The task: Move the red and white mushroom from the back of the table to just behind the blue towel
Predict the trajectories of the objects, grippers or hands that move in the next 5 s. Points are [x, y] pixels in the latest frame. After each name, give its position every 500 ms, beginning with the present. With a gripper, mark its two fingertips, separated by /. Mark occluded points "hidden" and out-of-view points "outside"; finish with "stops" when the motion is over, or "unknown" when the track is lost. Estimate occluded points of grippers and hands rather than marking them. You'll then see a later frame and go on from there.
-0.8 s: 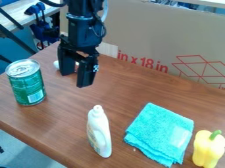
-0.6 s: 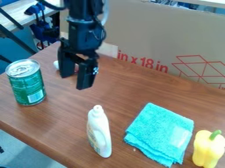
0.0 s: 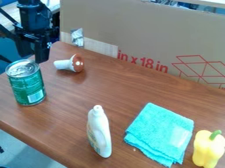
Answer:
red and white mushroom: [70, 64] [70, 64] [70, 64] [70, 64] [71, 65] [71, 65] [76, 65] [85, 62] [98, 67] [115, 83] [125, 93]
robot gripper: [27, 55]/[41, 62] [17, 48]/[31, 54] [37, 52]/[50, 58] [58, 55]/[68, 62] [63, 59]/[72, 65] [65, 63]/[73, 69] [70, 64]/[77, 70] [80, 61]/[87, 66] [92, 65]/[99, 71] [109, 81]/[115, 87] [119, 90]/[125, 97]

